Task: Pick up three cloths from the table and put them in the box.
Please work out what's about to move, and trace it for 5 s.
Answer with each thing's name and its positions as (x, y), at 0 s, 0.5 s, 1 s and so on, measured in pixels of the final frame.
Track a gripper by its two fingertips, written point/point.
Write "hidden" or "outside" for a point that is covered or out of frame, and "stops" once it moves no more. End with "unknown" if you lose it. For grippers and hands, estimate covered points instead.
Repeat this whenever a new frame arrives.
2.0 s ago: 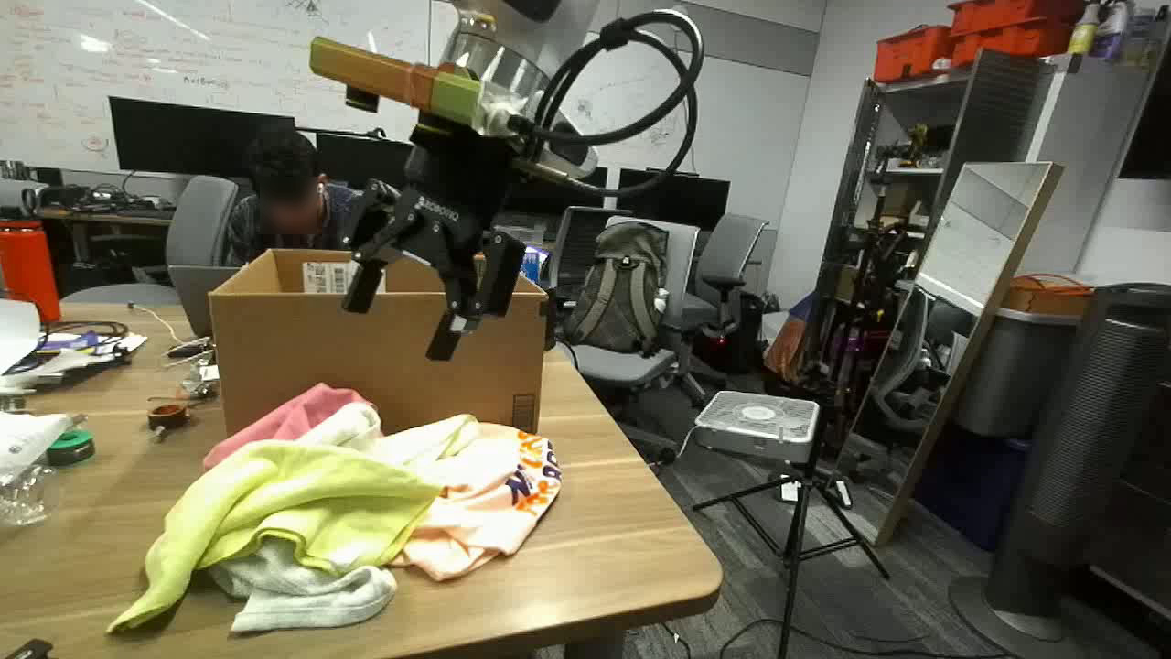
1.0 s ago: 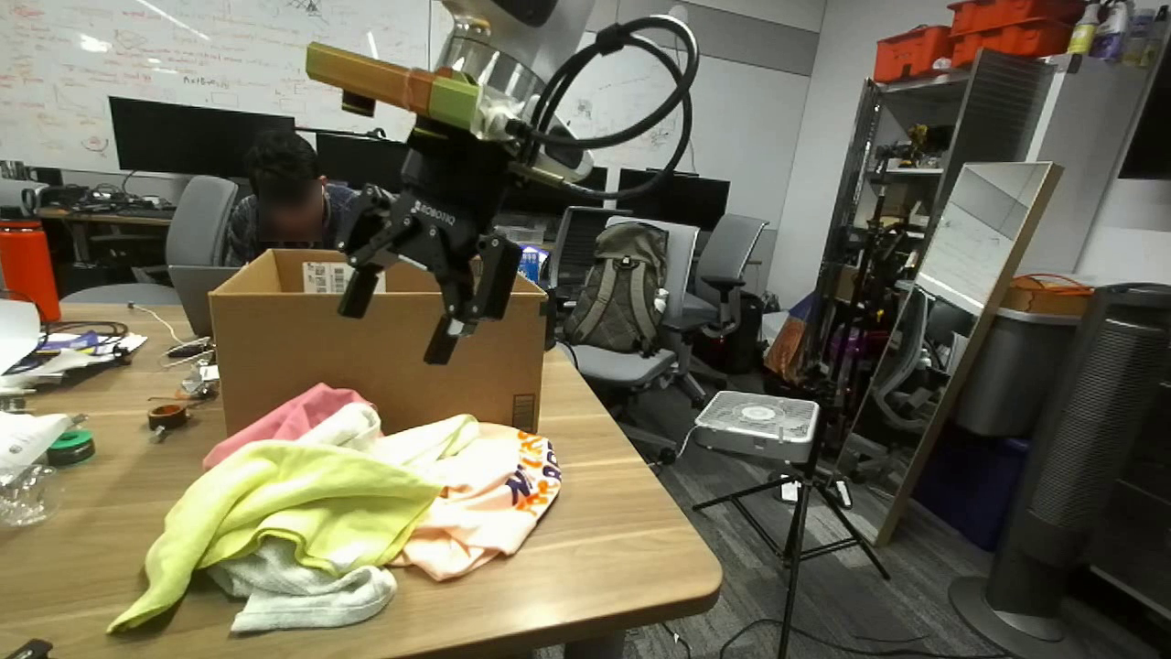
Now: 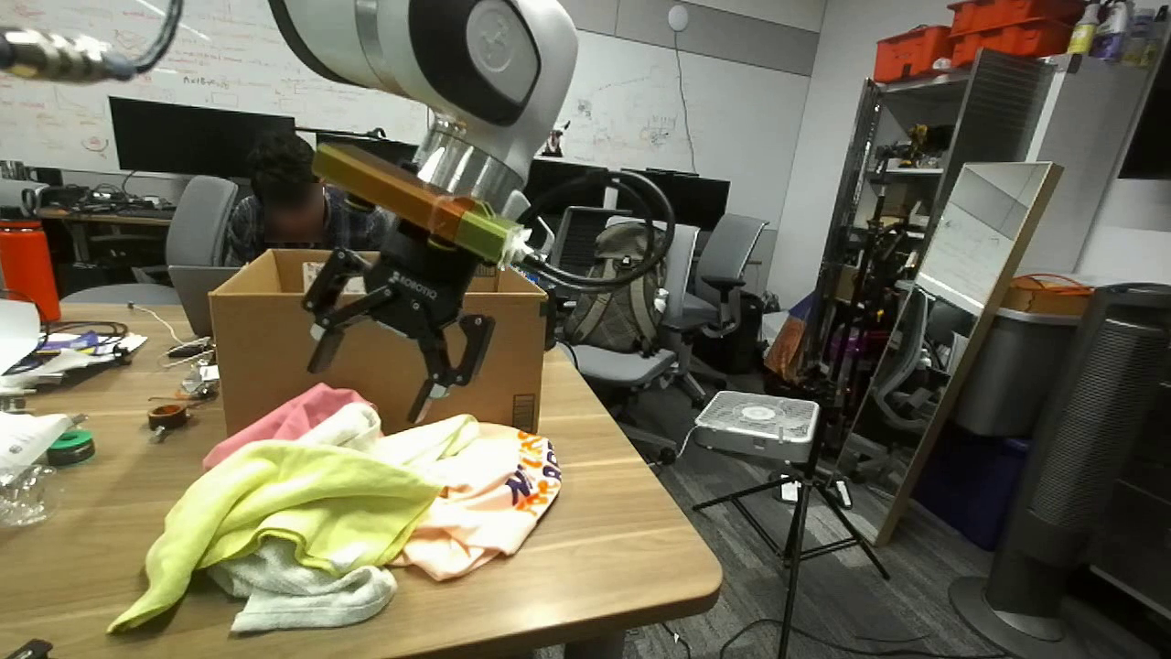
gripper: (412, 418)/(321, 373) (398, 429)/(312, 387) (384, 449)/(297, 414) (352, 468)/(263, 432) (325, 403)/(245, 367) (386, 376)/(309, 364) (426, 391)/(355, 402) (441, 418)/(370, 437) (442, 452)/(368, 471) (410, 495)/(330, 511) (385, 512)/(301, 526)

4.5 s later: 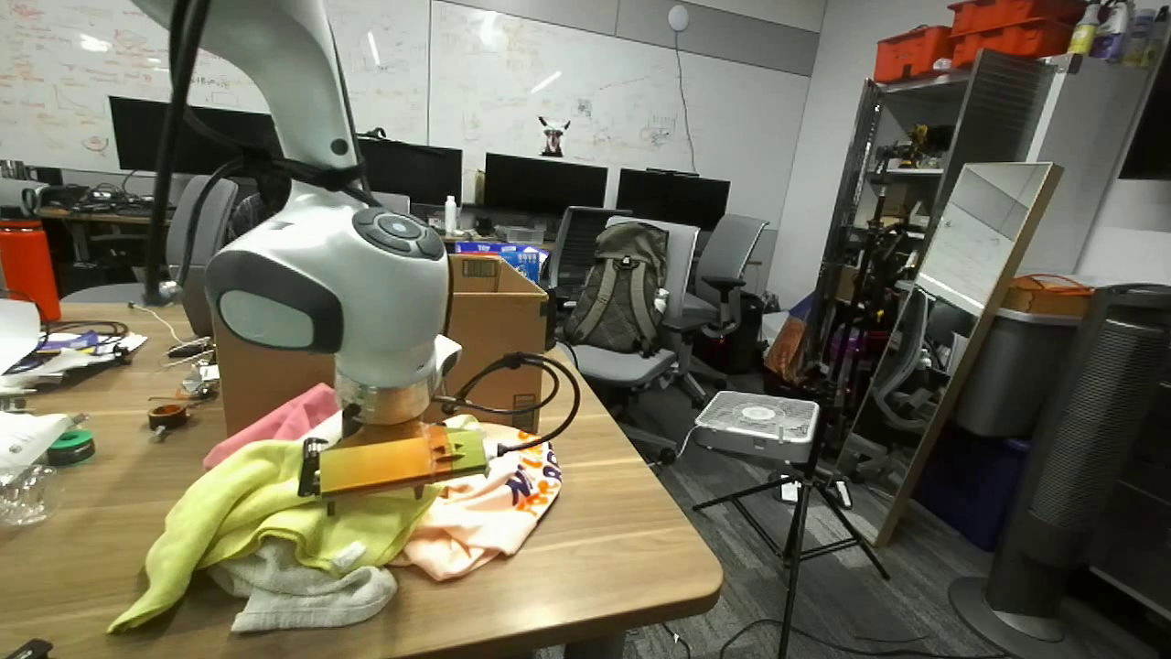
gripper: (412, 493)/(333, 508) (386, 512)/(303, 525) (365, 505)/(281, 511) (376, 484)/(296, 484) (397, 497)/(317, 494) (386, 514)/(307, 504) (386, 512)/(311, 498) (403, 510)/(331, 500) (436, 528)/(367, 522) (430, 531)/(387, 526) (400, 477)/(395, 475)

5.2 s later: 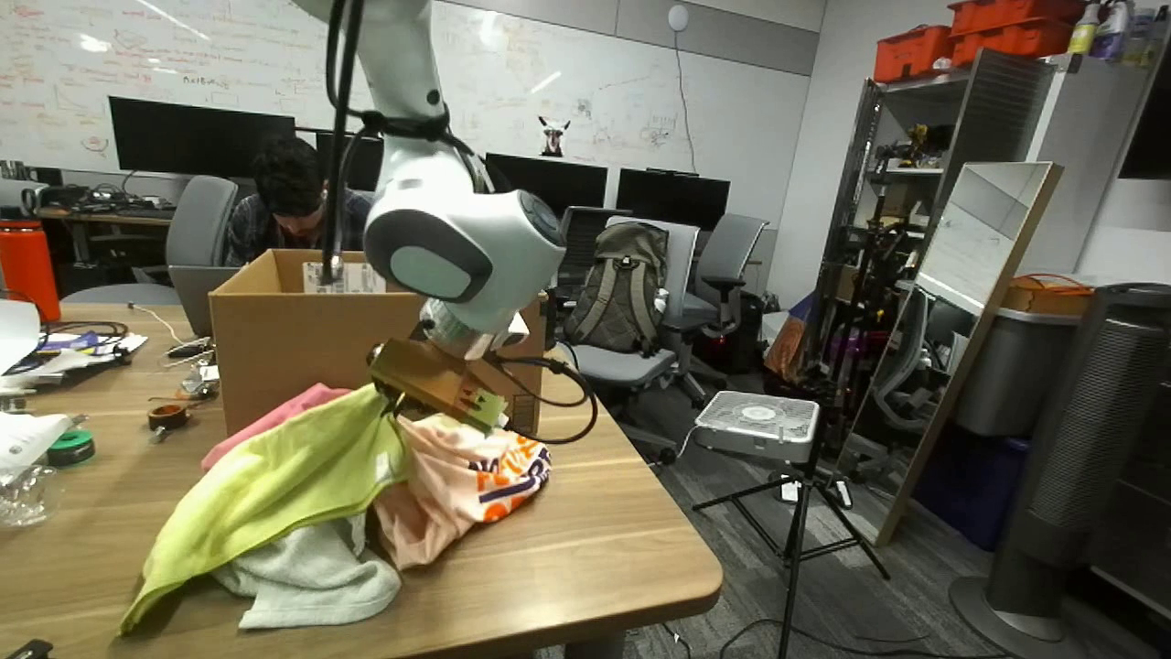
yellow-green cloth: (271, 489) (296, 399) (301, 303) (241, 202) (189, 142) (198, 127) (202, 83) (201, 39) (248, 36) (294, 47) (323, 65)
peach printed shirt: (456, 481) (430, 409) (392, 333) (307, 254) (228, 200) (231, 190) (229, 145) (223, 92) (253, 89) (288, 102) (310, 120)
gripper: (389, 415)/(386, 414) (383, 268)/(380, 265) (360, 177)/(358, 174) (278, 60)/(275, 56) outside outside outside outside outside outside outside

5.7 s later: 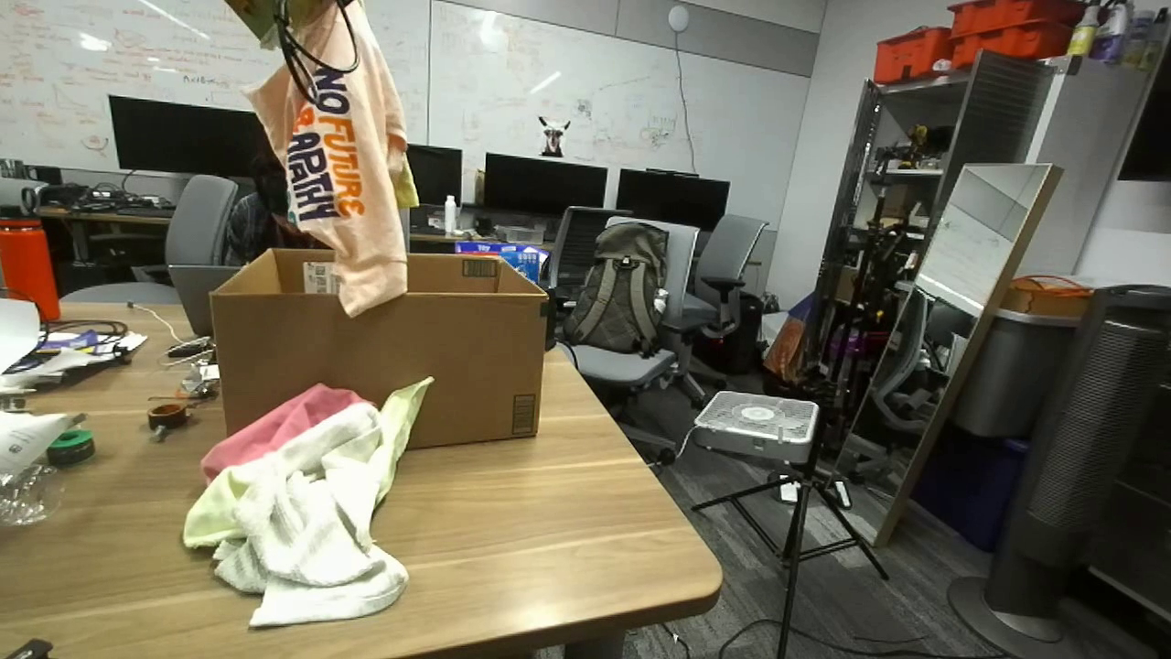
gripper: outside (319, 59)/(293, 29) (341, 120)/(296, 77) (388, 183)/(343, 145) (418, 218)/(366, 190) (435, 264)/(372, 242) (436, 305)/(366, 289) (416, 352)/(343, 336) (399, 396)/(324, 380) (397, 440)/(320, 425) (395, 460)/(315, 445)

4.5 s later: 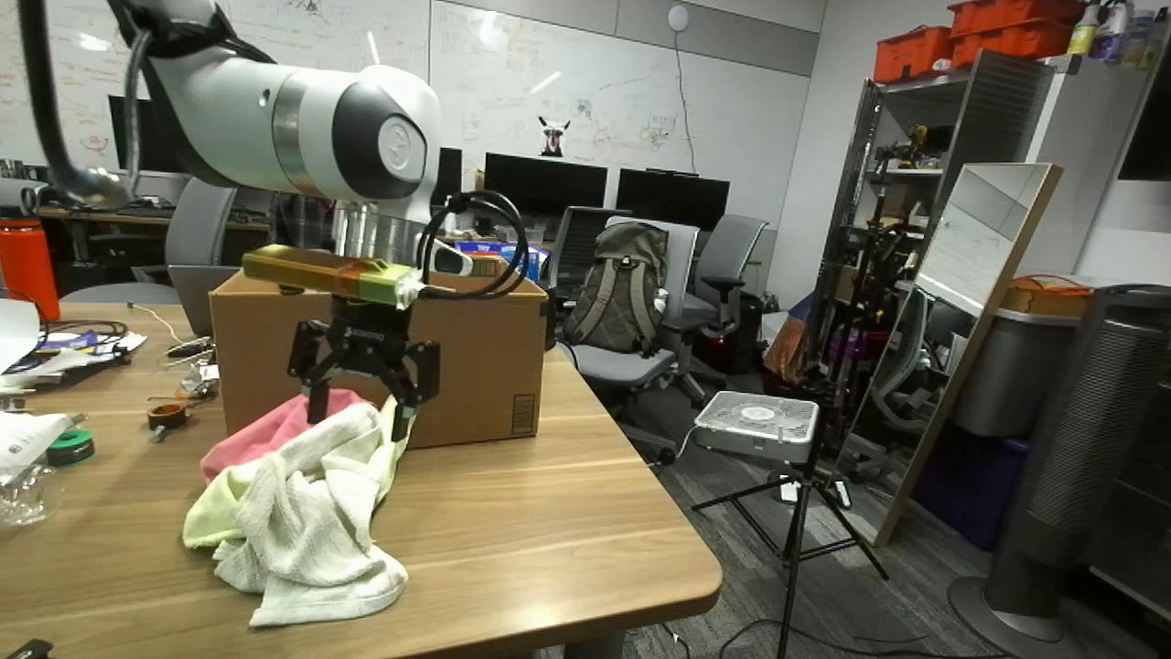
gripper: (397, 438)/(320, 423) (396, 460)/(316, 445) (378, 467)/(300, 446) (364, 481)/(289, 454) (367, 483)/(293, 459) (379, 479)/(304, 464) (399, 482)/(327, 476) (418, 503)/(347, 504) (412, 526)/(338, 529) (402, 552)/(324, 555) (371, 549)/(291, 551)

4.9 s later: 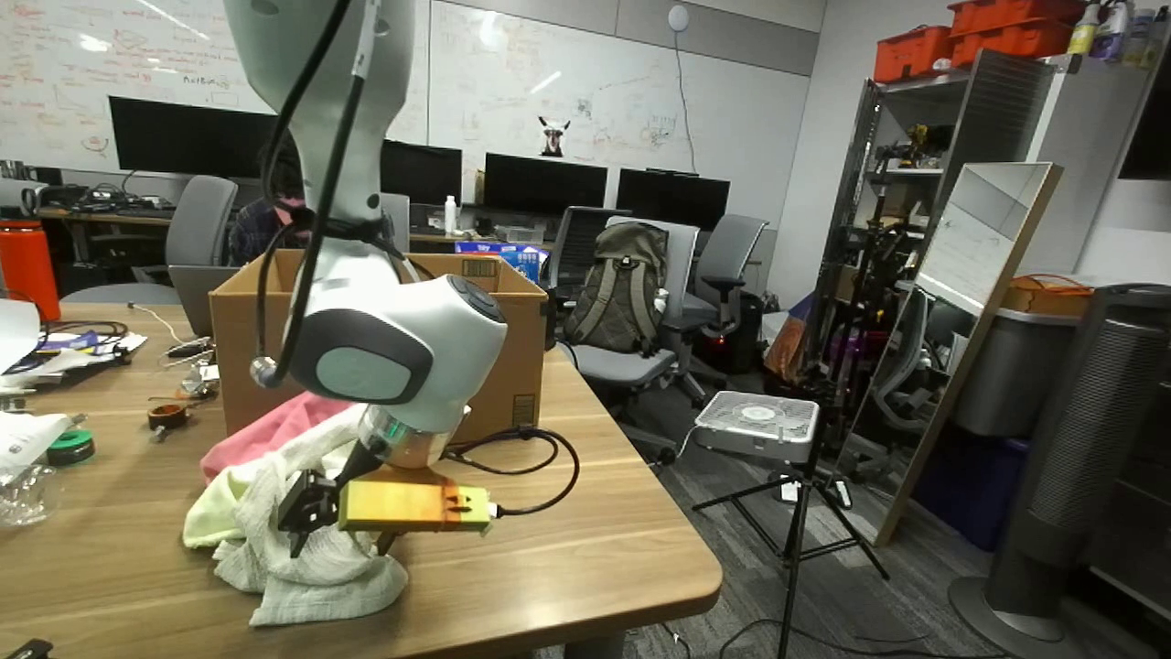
white towel: (311, 525) (310, 528) (304, 532) (289, 536) (277, 523) (266, 483) (241, 438) (238, 352) (202, 263) (182, 189) (231, 172)
pale green cloth: (306, 474) (306, 474) (306, 477) (306, 481) (306, 482) (306, 480) (307, 481) (272, 465) (253, 488) (247, 502) (247, 502)
gripper: (376, 549)/(296, 551) (349, 546)/(267, 547) (335, 540)/(252, 542) (318, 544)/(261, 544) (293, 525)/(285, 525) (283, 451)/(274, 449) (256, 372)/(248, 369) (234, 289)/(224, 285) (195, 205)/(185, 200) (157, 105)/(146, 98) (217, 88)/(209, 83)

